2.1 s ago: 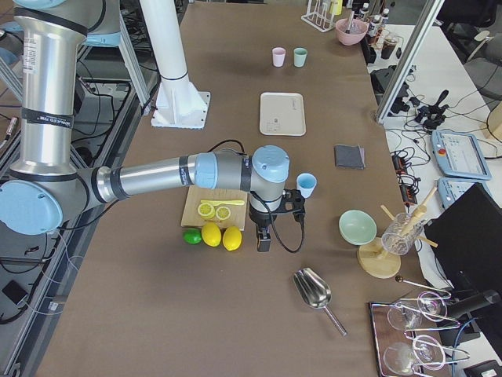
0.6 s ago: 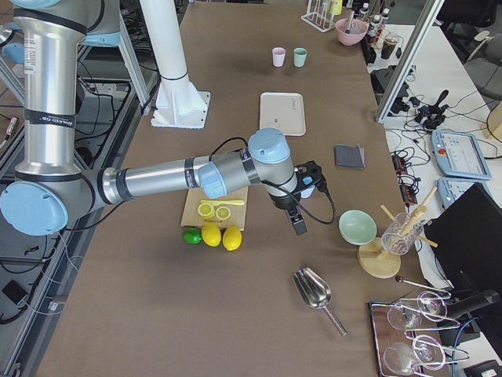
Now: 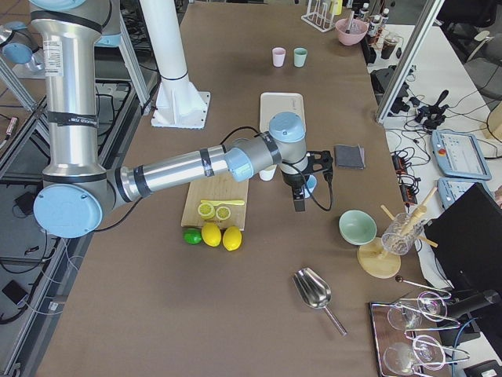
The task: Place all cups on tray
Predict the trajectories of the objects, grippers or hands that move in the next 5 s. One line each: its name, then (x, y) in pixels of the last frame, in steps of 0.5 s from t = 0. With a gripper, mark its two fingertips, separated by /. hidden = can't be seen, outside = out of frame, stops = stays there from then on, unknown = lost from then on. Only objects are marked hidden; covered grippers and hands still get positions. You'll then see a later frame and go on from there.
green cup: (300, 57) (300, 57) (300, 57) (300, 57) (301, 56) (305, 56) (299, 70) (296, 84) (296, 93) stops
robot's left gripper: outside/(297, 4) (305, 20)/(302, 26) (304, 40)/(301, 46) (301, 48)/(300, 53) (301, 51)/(301, 52) (308, 46)/(308, 46) (301, 61)/(301, 62) (294, 80)/(294, 81) (295, 86)/(295, 87) (297, 78)/(297, 85) (300, 67)/(300, 74)
robot's right gripper: (300, 186)/(302, 209) (302, 161)/(302, 182) (300, 155)/(298, 175) (297, 155)/(295, 175) (296, 158)/(295, 178) (296, 170)/(295, 184) (300, 174)/(300, 191) (304, 176)/(304, 194) (307, 177)/(306, 195) (309, 179)/(308, 196) (307, 182)/(307, 197)

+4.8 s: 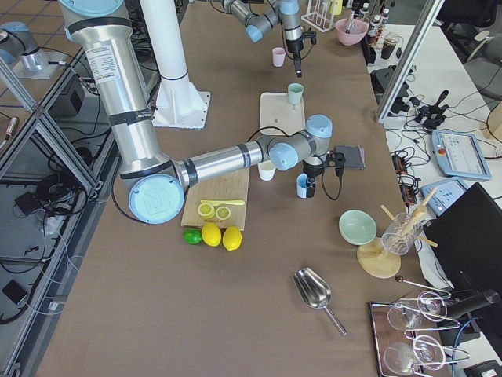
blue cup: (306, 185) (309, 175) (313, 165) (314, 154) (305, 140) (297, 127) (292, 118) stops
robot's left gripper: (299, 70)/(300, 78) (300, 65)/(301, 72) (303, 61)/(303, 68) (299, 49)/(298, 56) (295, 38)/(292, 47) (293, 33)/(291, 41) (292, 33)/(290, 41) (289, 36)/(286, 44) (282, 48)/(279, 54) (279, 54)/(279, 54) (284, 48)/(284, 49)
robot's right gripper: (309, 180)/(308, 196) (305, 185)/(305, 195) (306, 182)/(306, 183) (315, 152)/(315, 152) (308, 121)/(308, 121) (289, 118)/(289, 118) (291, 113)/(288, 118) (299, 99)/(293, 113) (298, 109)/(294, 125) (300, 119)/(296, 136) (290, 149)/(287, 167)

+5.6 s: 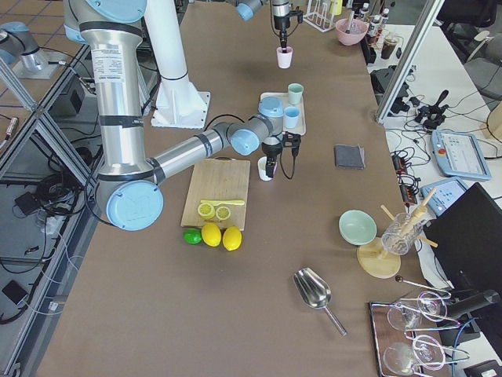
pink cup: (284, 57) hidden hidden hidden (272, 90) (273, 91) (274, 92) (275, 93) (275, 93) hidden hidden
white cup: (267, 168) (269, 155) (271, 142) (273, 129) (269, 112) (270, 111) (272, 113) (274, 117) (273, 121) stops
robot's left gripper: (285, 55)/(285, 55) (281, 61)/(281, 62) (277, 67)/(277, 68) (270, 79)/(270, 79) (272, 84)/(272, 85) (275, 88)/(275, 89) (279, 81)/(279, 89) (280, 78)/(280, 86) (280, 77)/(280, 85) (282, 71)/(283, 79) (287, 45)/(288, 53)
robot's right gripper: (274, 160)/(271, 177) (267, 165)/(264, 181) (265, 164)/(264, 170) (271, 134)/(271, 134) (268, 112)/(267, 113) (263, 108)/(263, 108) (267, 112)/(267, 113) (272, 116)/(272, 116) (273, 113)/(270, 118) (279, 105)/(272, 118) (288, 116)/(284, 131)

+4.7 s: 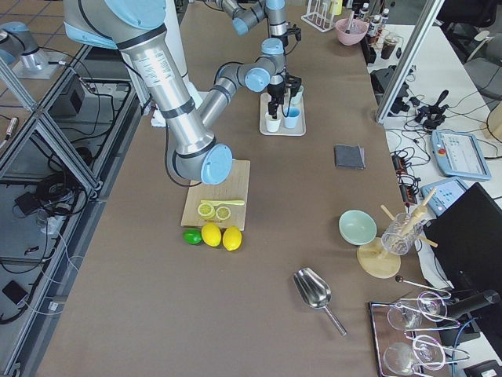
robot's left gripper: (283, 65)/(284, 73) (290, 35)/(290, 42) (295, 2)/(292, 10) outside outside outside outside outside outside stops
robot's right gripper: (282, 105)/(275, 119) (292, 126)/(289, 142) (291, 173)/(293, 192) (268, 233)/(274, 258) (259, 250)/(266, 278) stops

